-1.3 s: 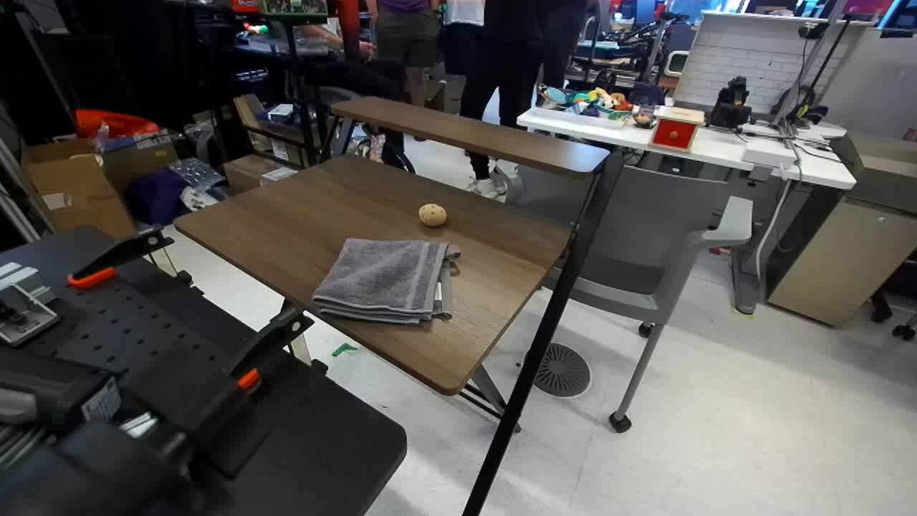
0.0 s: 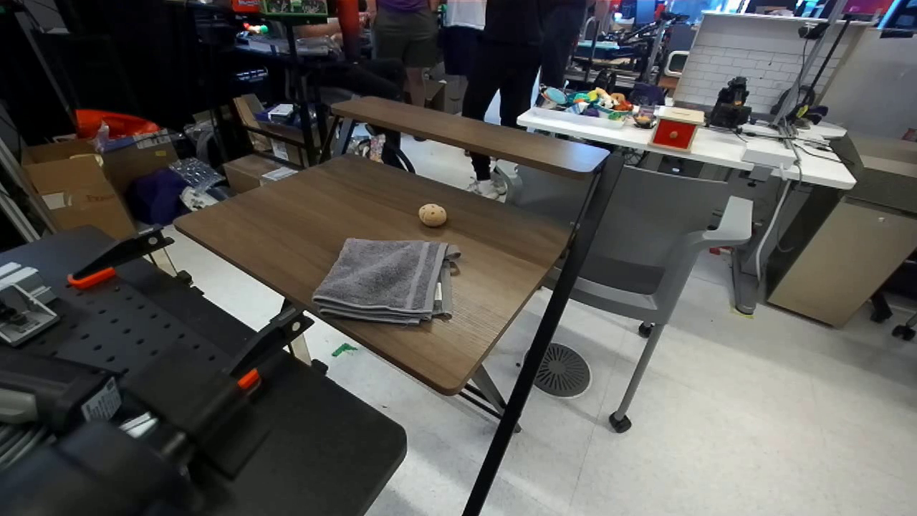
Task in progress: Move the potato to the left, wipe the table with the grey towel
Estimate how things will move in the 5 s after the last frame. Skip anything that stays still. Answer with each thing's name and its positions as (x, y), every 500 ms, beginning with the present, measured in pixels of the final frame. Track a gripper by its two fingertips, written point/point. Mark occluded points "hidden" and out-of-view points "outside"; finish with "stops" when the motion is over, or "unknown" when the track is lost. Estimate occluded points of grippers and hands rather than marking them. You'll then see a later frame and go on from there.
gripper: outside outside outside (377, 39)/(346, 23) (379, 90)/(326, 69) (388, 100)/(332, 79) (434, 145)/(385, 127) (445, 158)/(414, 132) (447, 154)/(415, 129) (453, 164)/(425, 140) (455, 208)/(434, 185)

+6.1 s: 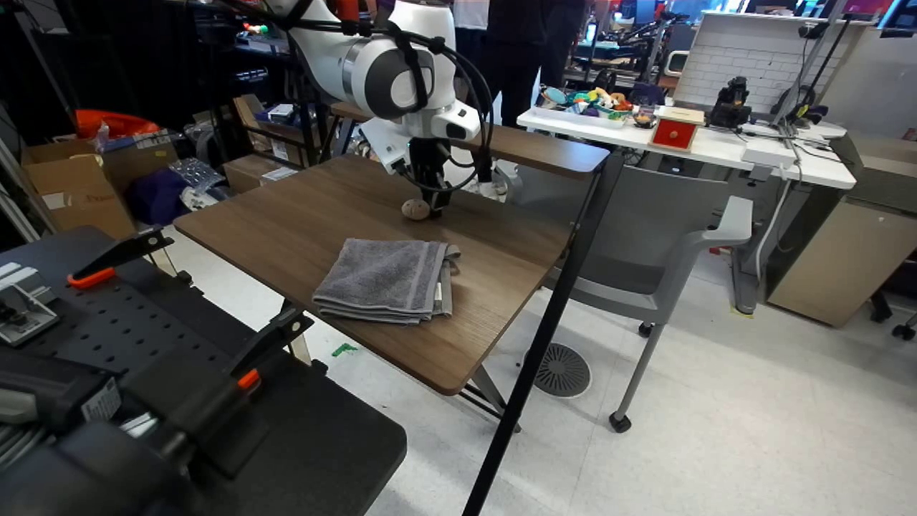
tan potato: (415, 209) (411, 209) (405, 209) (407, 211) (407, 211) (409, 211) (410, 197) (388, 154) (384, 168) stops
gripper: (437, 216)/(430, 206) (431, 215)/(420, 201) (424, 212)/(405, 190) (423, 212)/(402, 194) (421, 218)/(401, 199) (413, 225)/(402, 212) (412, 208)/(408, 204) (386, 161)/(383, 158) (384, 172)/(382, 169) (382, 182)/(373, 169) (400, 166)/(376, 147)

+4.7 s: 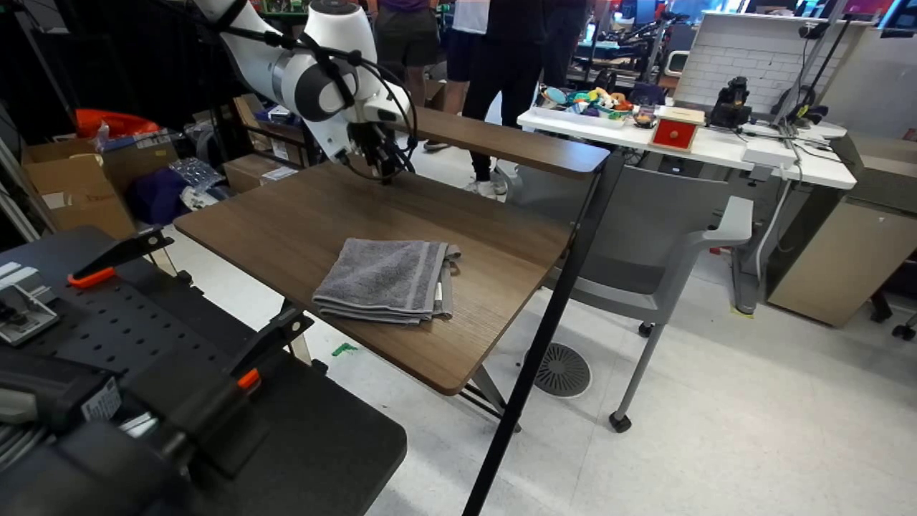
folded grey towel: (387, 281) (387, 281) (387, 281) (387, 281) (393, 279) (432, 276) (466, 272) (466, 262) (466, 259) (469, 263) (490, 267)
gripper: (387, 182)/(374, 165) (403, 152)/(375, 136) (401, 170)/(372, 159) (410, 265)/(385, 244) (413, 279)/(392, 252) (510, 299)/(493, 267) (517, 273)/(504, 243) (459, 201)/(444, 183) (462, 247)/(450, 229) (469, 268)/(456, 247) (485, 301)/(482, 276)

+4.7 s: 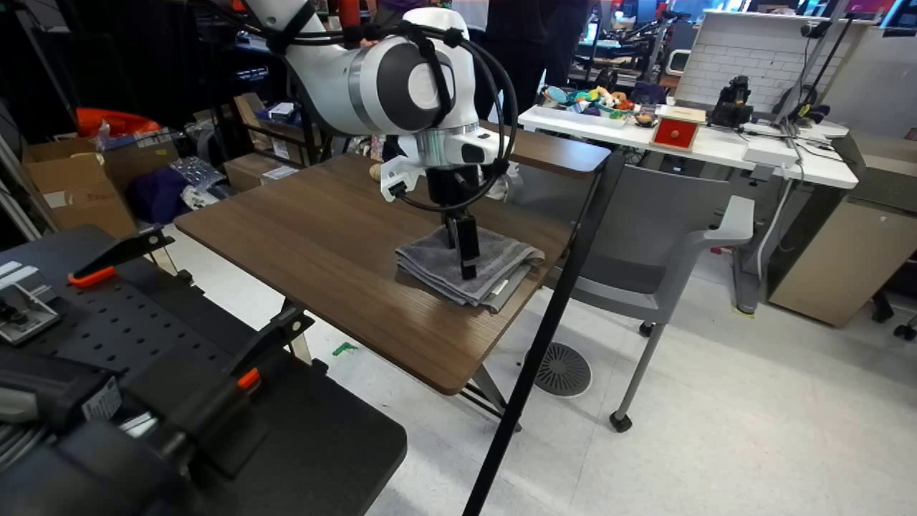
folded grey towel: (470, 265) (500, 268) (484, 234) (424, 228) (436, 271) (461, 296) (448, 274) (372, 243) (313, 231) (296, 227) (292, 220)
gripper: (470, 274)/(458, 253) (491, 297)/(494, 271) (470, 246)/(482, 220) (406, 246)/(416, 226) (410, 275)/(415, 260) (461, 320)/(462, 302) (450, 293)/(443, 271) (371, 263)/(357, 242) (315, 256)/(297, 236) (304, 254)/(285, 235) (297, 247)/(281, 225)

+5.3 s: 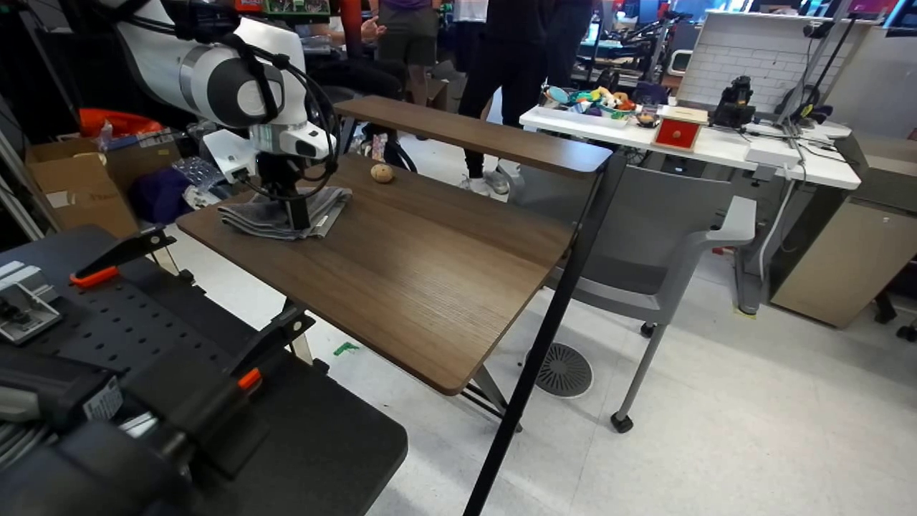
folded grey towel: (287, 212) (327, 212) (326, 218) (273, 216) (263, 219) (335, 251) (383, 278) (385, 277) (445, 301) (448, 295) (401, 266)
gripper: (295, 239)/(279, 217) (337, 238)/(327, 214) (340, 248)/(329, 222) (265, 243)/(248, 218) (269, 247)/(254, 223) (336, 285)/(330, 258) (375, 309)/(377, 276) (374, 303)/(375, 271) (437, 334)/(445, 298) (435, 324)/(439, 287) (386, 296)/(382, 262)

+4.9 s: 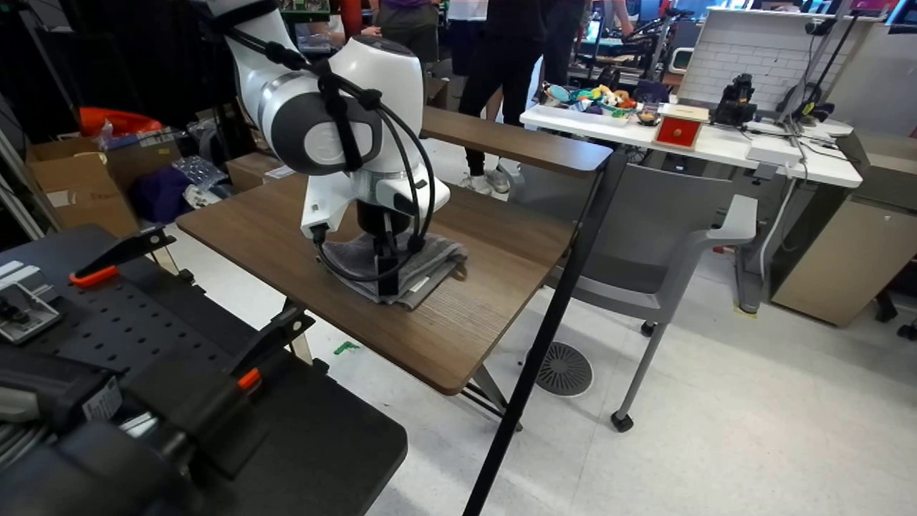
folded grey towel: (394, 265) (443, 270) (448, 262) (418, 239) (480, 251) (490, 241) (443, 212) (409, 221) (384, 252) (401, 262) (417, 273)
gripper: (386, 297)/(381, 263) (442, 303)/(444, 265) (434, 287)/(434, 251) (402, 263)/(398, 230) (483, 281)/(482, 245) (484, 266)/(483, 232) (438, 234)/(433, 203) (411, 245)/(403, 214) (351, 286)/(339, 254) (330, 294)/(312, 263) (416, 310)/(406, 276)

